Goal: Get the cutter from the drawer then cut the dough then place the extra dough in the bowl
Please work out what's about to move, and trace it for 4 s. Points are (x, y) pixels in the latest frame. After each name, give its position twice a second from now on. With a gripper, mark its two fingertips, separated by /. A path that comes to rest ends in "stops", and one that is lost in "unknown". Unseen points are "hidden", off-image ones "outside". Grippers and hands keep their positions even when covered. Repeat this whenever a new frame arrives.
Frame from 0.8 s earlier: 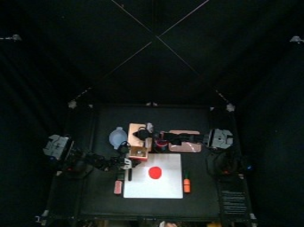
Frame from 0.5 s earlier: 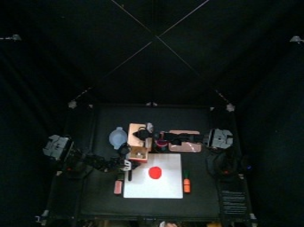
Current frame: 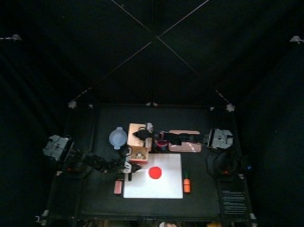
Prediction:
left gripper: (142, 168)/(141, 167) (141, 169)/(141, 167) (135, 172)/(135, 168) (129, 174)/(130, 168) (128, 173)/(130, 166) (127, 172)/(129, 163) (125, 171)/(128, 162) stops
right gripper: (133, 134)/(133, 135) (133, 134)/(133, 135) (134, 135)/(134, 136) (135, 137)/(135, 138) (135, 143)/(135, 146) (136, 149)/(136, 153) (135, 151)/(136, 157) stops

